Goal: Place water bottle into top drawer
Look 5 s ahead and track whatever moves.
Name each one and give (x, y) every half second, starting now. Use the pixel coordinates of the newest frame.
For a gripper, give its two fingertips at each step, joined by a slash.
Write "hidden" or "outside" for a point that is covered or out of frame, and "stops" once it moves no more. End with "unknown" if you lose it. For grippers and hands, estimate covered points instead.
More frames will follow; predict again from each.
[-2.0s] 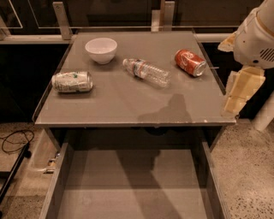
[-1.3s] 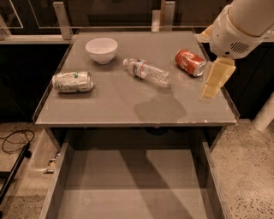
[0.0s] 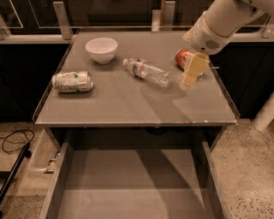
robot gripper: (184, 88)/(184, 38) (177, 82)/(179, 38) (171, 80)/(173, 39) (164, 82)/(170, 42) (157, 87)/(168, 47) (153, 89)/(167, 50) (156, 89)/(171, 51) (159, 88)/(173, 53) (156, 88)/(171, 55) (142, 94)/(155, 60) (142, 91)/(152, 64)

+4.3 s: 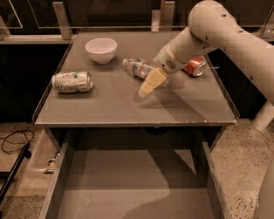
clear plastic water bottle: (148, 72) (145, 73) (139, 74) (136, 74) (137, 73) (139, 76) (143, 81) (157, 97) (172, 116) (181, 150) (172, 167)
robot gripper: (141, 94)/(154, 60) (142, 92)/(153, 62) (142, 88)/(149, 68) (143, 85)/(148, 69) (143, 83)/(148, 69) (146, 86)/(151, 71) (150, 92)/(157, 74) (165, 111)/(171, 90) (180, 133)/(186, 110) (188, 170)/(195, 144) (179, 187)/(185, 161)

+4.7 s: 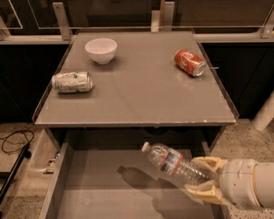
clear plastic water bottle: (179, 166) (168, 168) (156, 168) (143, 168) (139, 166) (140, 163) (142, 165) (142, 167) (141, 169) (141, 169) (140, 173)
robot gripper: (186, 187)/(192, 161) (176, 188)/(182, 162) (163, 187)/(169, 163) (150, 186)/(156, 165) (145, 182)/(152, 162) (147, 178)/(152, 158) (149, 179)/(153, 159) (150, 181)/(153, 160) (151, 182)/(153, 161) (151, 183)/(153, 162) (150, 187)/(152, 164)

